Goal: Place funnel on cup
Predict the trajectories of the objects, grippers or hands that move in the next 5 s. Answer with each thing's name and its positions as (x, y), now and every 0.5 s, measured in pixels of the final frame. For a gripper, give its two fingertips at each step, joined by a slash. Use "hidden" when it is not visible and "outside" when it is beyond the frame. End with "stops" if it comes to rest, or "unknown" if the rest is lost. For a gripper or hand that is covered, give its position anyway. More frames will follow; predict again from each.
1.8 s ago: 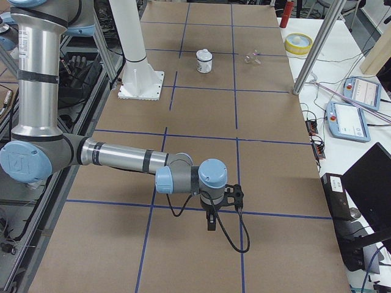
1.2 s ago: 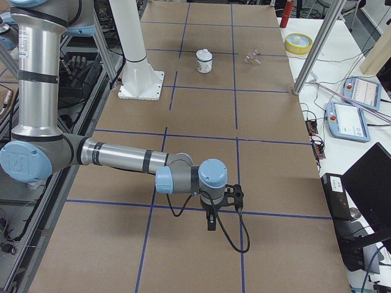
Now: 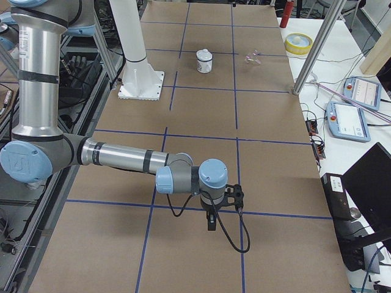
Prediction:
robot's left gripper: (236, 6)/(233, 11) (228, 31)/(228, 36) (215, 44)/(216, 49) (204, 48)/(205, 54) (205, 49)/(206, 55) (205, 50)/(206, 55) (205, 51)/(206, 56) stops

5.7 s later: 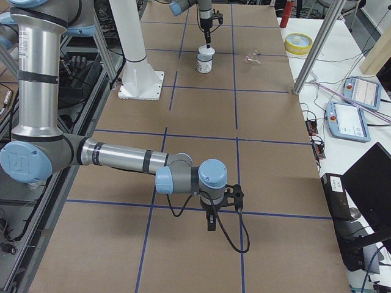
white cup lid: (206, 50) (204, 52) (201, 53) stops
robot's left gripper: (209, 44)/(209, 46) (206, 35)/(206, 38) (201, 47)/(201, 49) (200, 53)/(200, 56) (200, 51)/(200, 55) (206, 43)/(206, 48) (220, 42)/(226, 42) (239, 55)/(248, 51) (247, 57)/(256, 52) (253, 55)/(257, 53) (259, 49)/(260, 48)

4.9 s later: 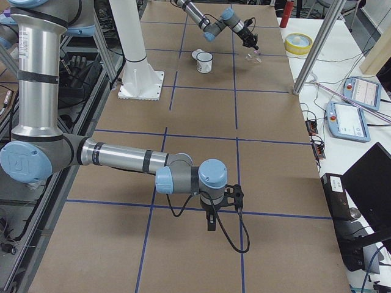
clear funnel: (254, 56) (248, 43) (242, 30) (229, 25) (211, 29) (208, 38) (206, 47) (205, 52) stops
robot's left gripper: (258, 51)/(258, 50) (262, 40)/(262, 40) (250, 23)/(250, 23) (226, 25)/(226, 25) (219, 35)/(219, 36) (215, 50)/(216, 50) (210, 57)/(210, 57) (207, 60)/(207, 61) (206, 61)/(207, 62) (205, 54)/(210, 61) (222, 30)/(224, 36)

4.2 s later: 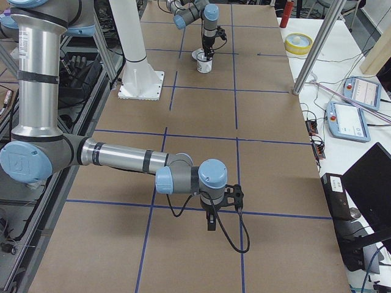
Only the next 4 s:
robot's left gripper: (205, 60)/(207, 63) (209, 48)/(213, 55) (226, 20)/(226, 26) outside/(225, 2) outside outside/(216, 1) stops

